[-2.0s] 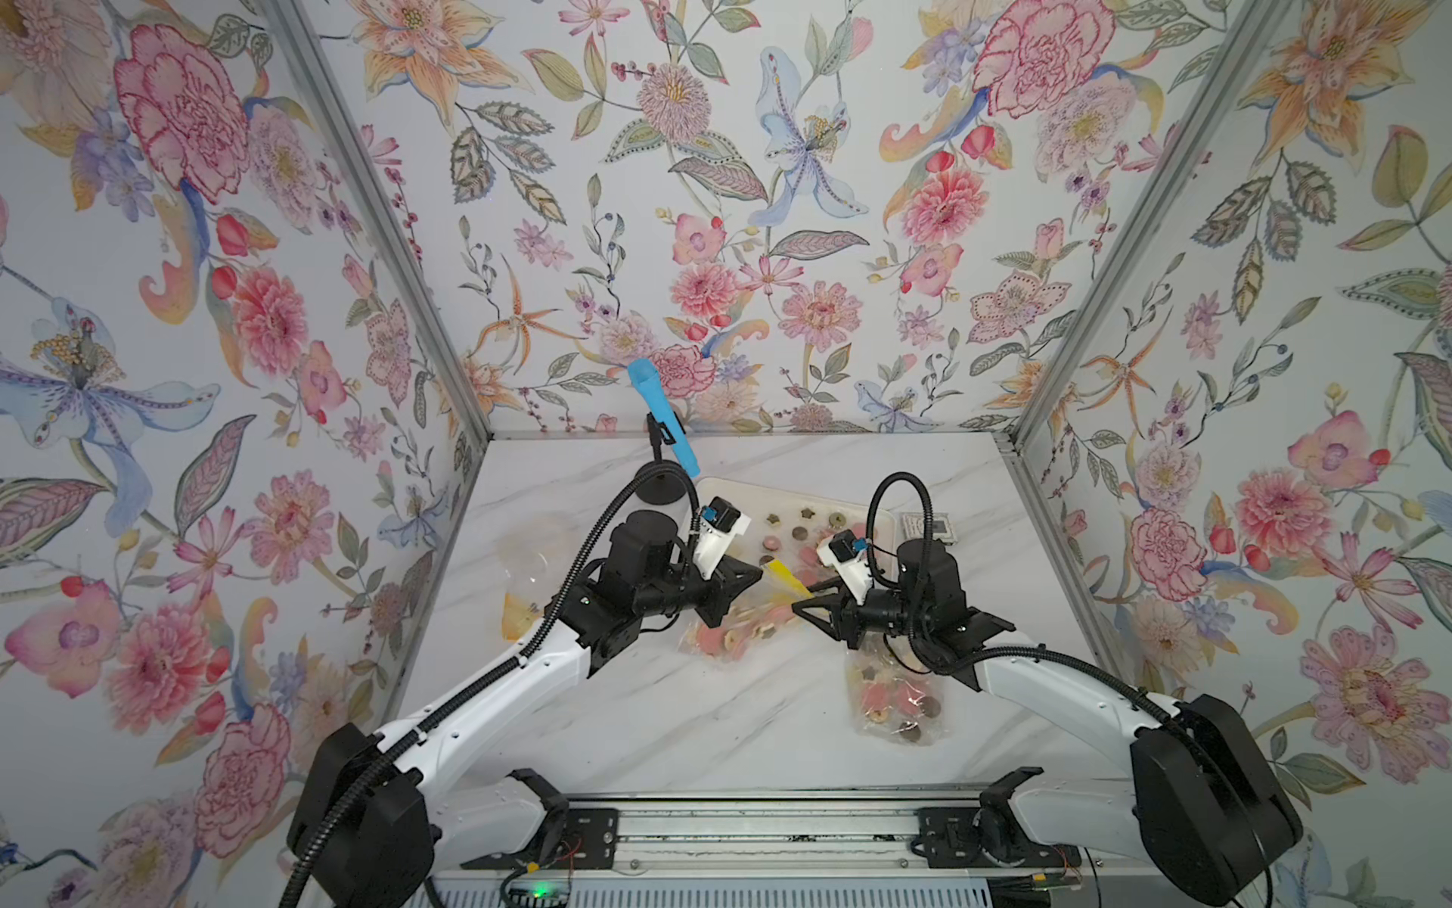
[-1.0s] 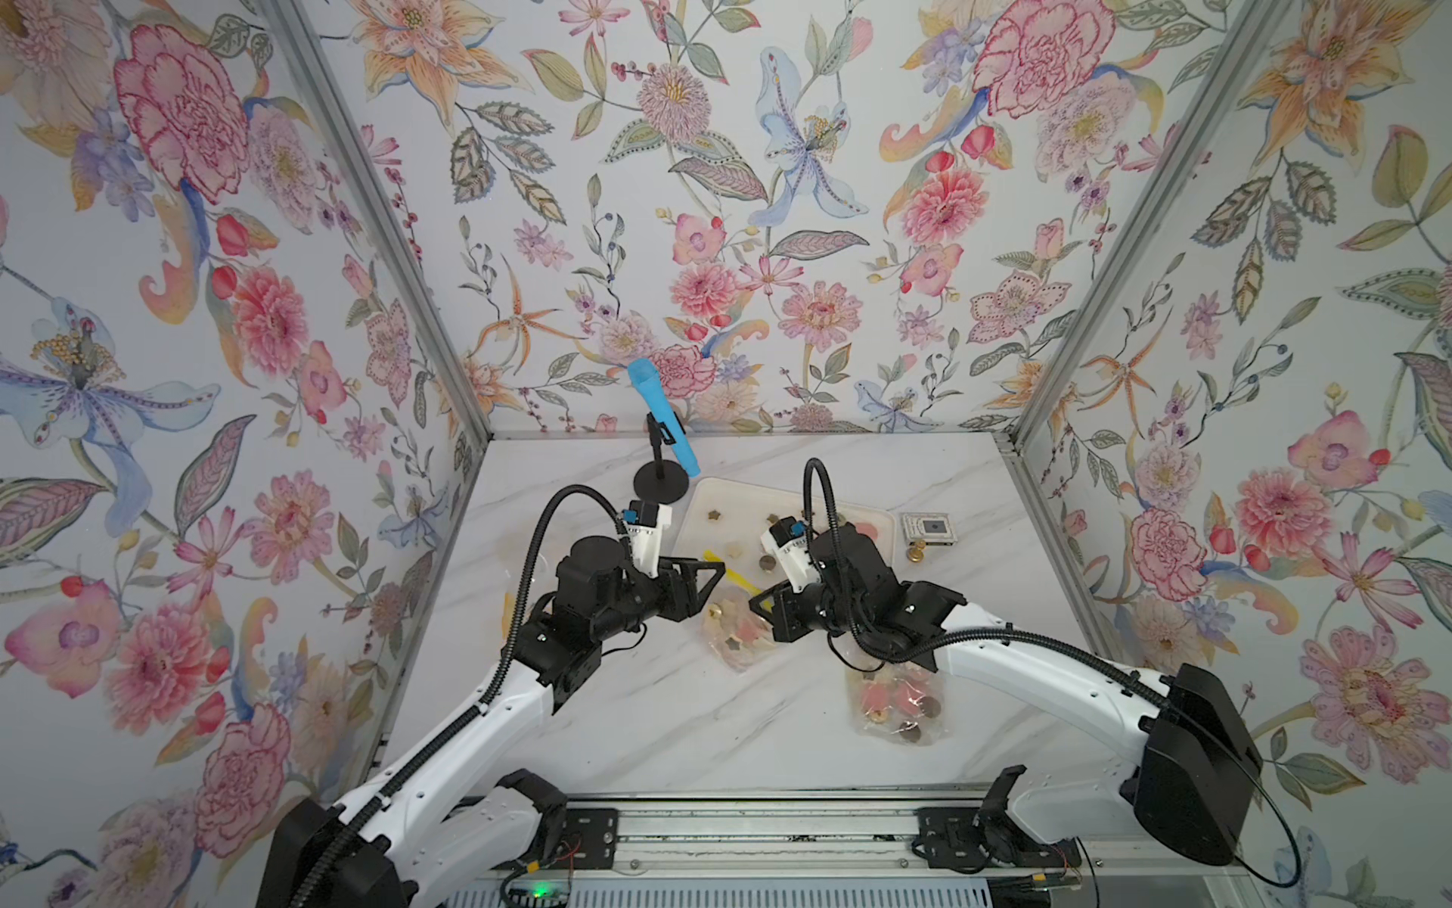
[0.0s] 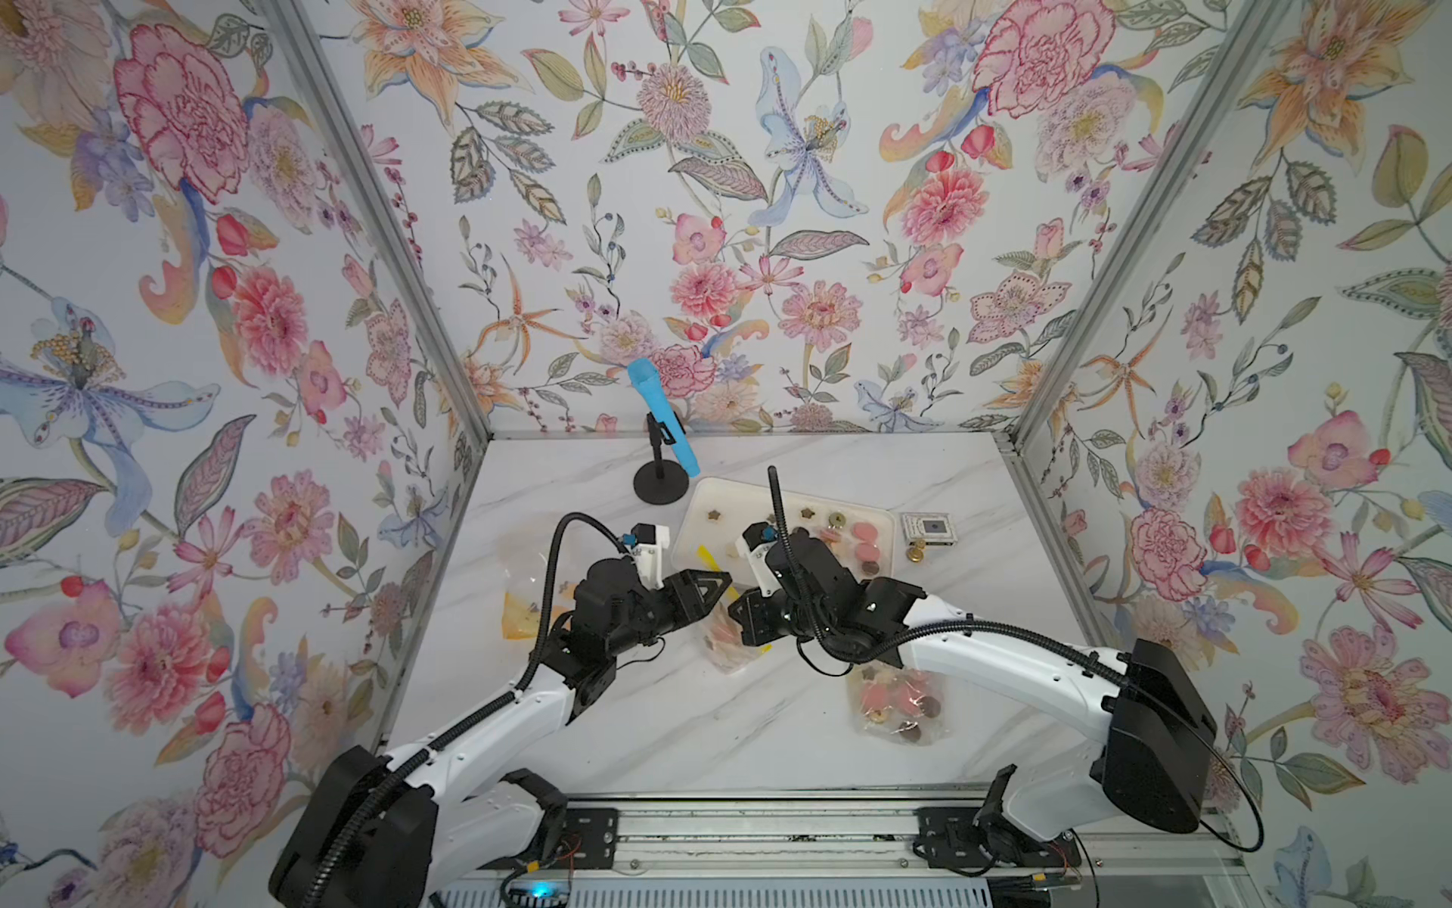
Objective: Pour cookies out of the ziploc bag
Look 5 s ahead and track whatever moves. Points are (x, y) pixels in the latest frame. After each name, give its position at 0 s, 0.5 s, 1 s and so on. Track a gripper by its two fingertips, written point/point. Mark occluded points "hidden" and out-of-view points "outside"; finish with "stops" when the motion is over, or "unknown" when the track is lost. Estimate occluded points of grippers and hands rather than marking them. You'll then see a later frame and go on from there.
robot's right gripper: (729, 612)/(729, 612) (726, 613)/(727, 612) (726, 612)/(727, 612) (728, 612)/(728, 612) (728, 620)/(728, 620) (727, 626)/(733, 622) (762, 627)/(783, 617) (743, 632)/(754, 628) (731, 640)/(742, 636) (744, 618)/(758, 614) (736, 617)/(749, 615)

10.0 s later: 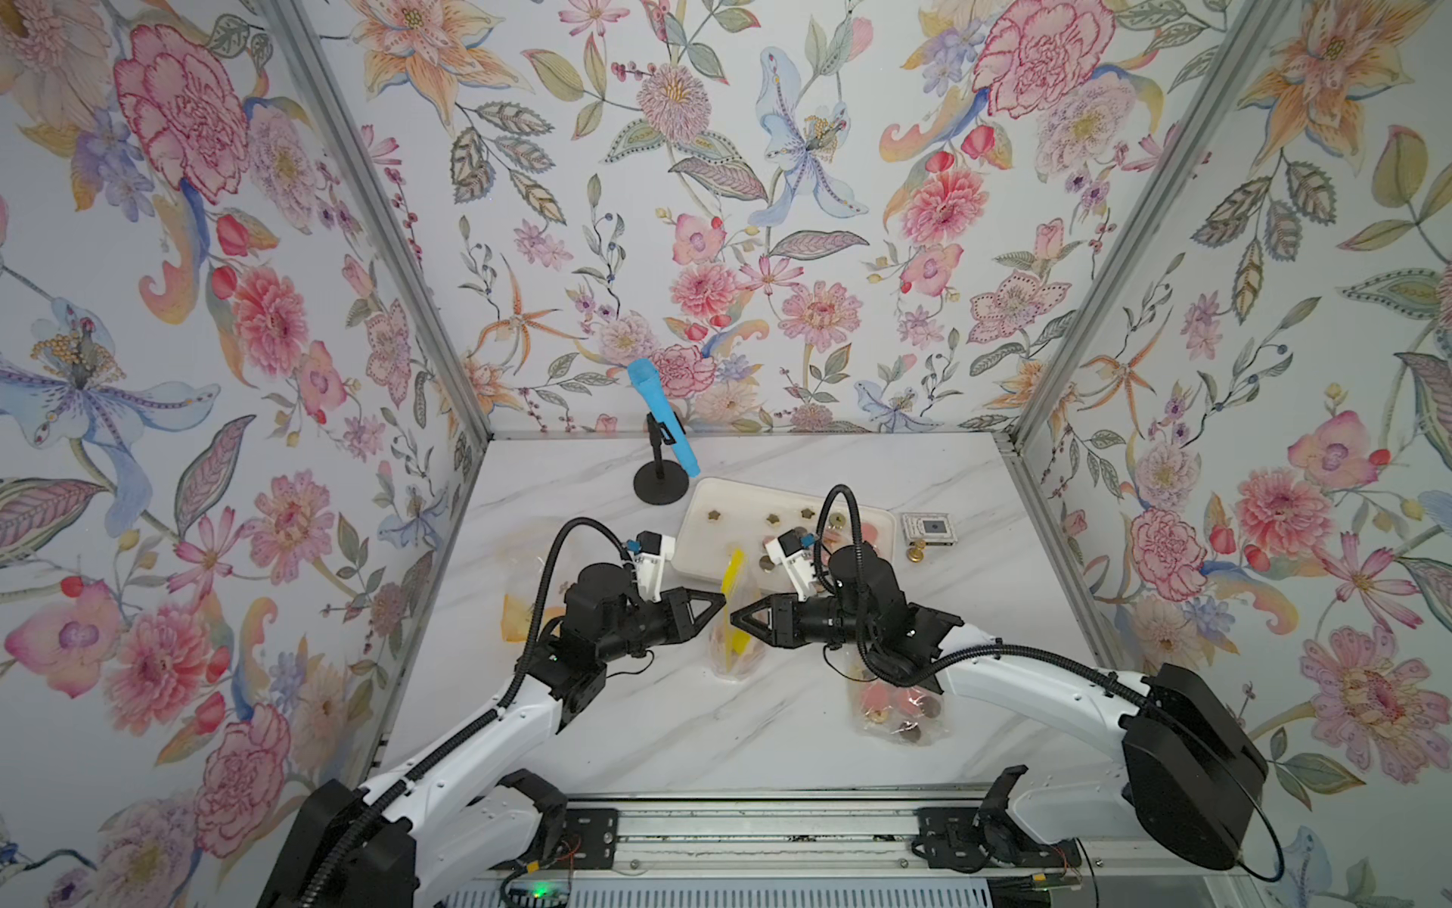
robot's right gripper: (731, 618)/(741, 617) (725, 612)/(735, 610) (725, 612)/(734, 610) (725, 612)/(735, 610) (727, 611)/(738, 610) (729, 608)/(740, 607) (729, 608)/(740, 607) (732, 611)/(742, 610) (738, 611)/(749, 610) (736, 610)/(752, 610) (730, 587)/(748, 587)

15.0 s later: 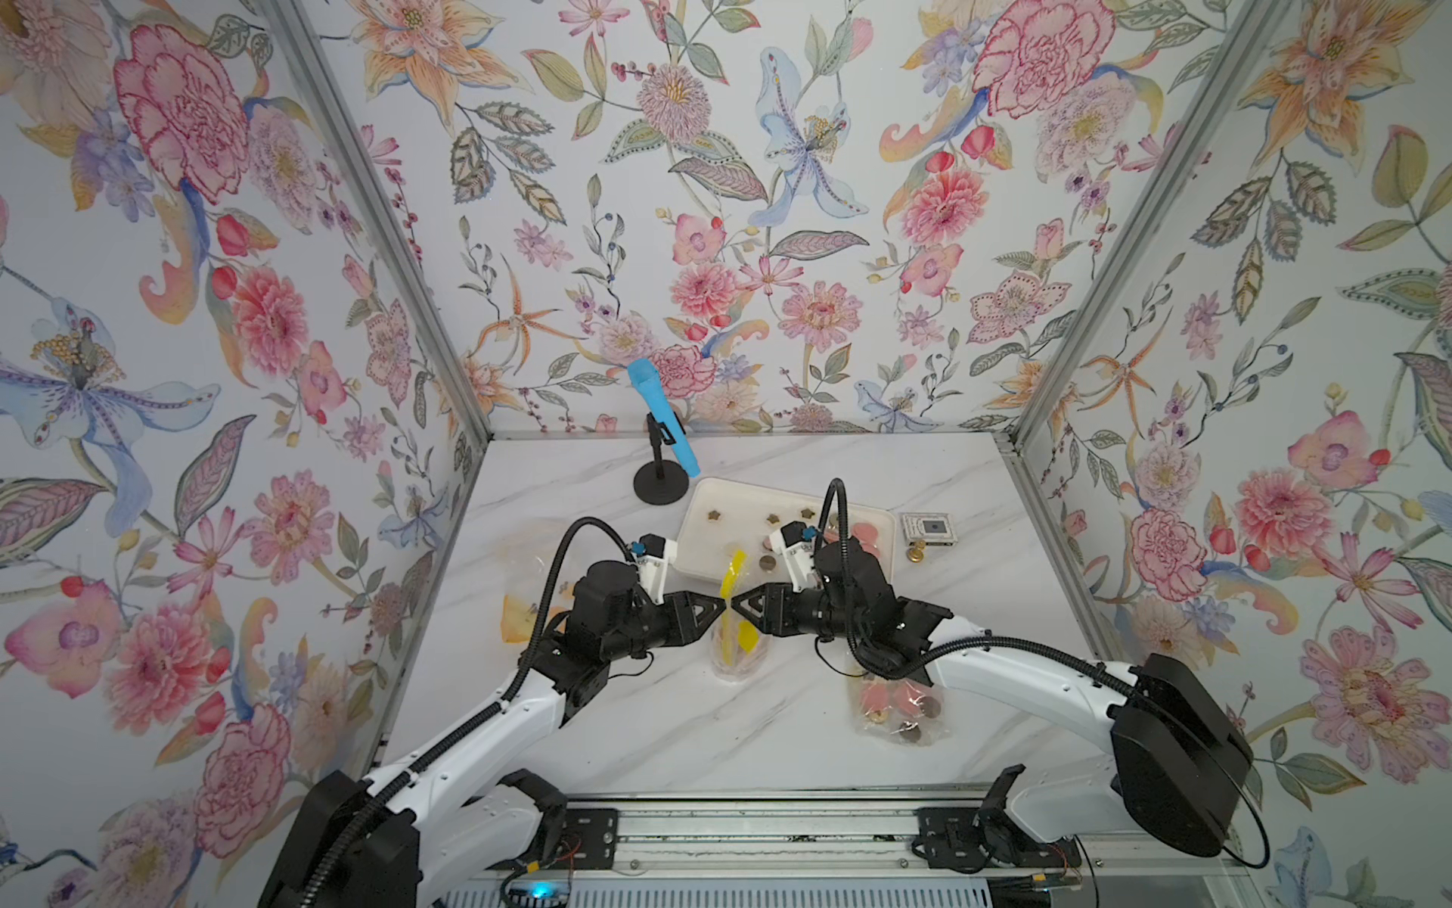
robot's left gripper: (715, 607)/(725, 605) (722, 601)/(724, 601) (735, 606)/(737, 606) (748, 604)/(748, 604) stops
robot's right gripper: (733, 602)/(747, 601) (733, 602)/(748, 601) (746, 595)/(762, 595) (752, 597)/(771, 597) (756, 597)/(773, 598) (758, 602)/(774, 604) (755, 603)/(767, 605) (753, 600)/(753, 600) (760, 601)/(760, 601) (770, 603)/(771, 603) (773, 595)/(774, 595)

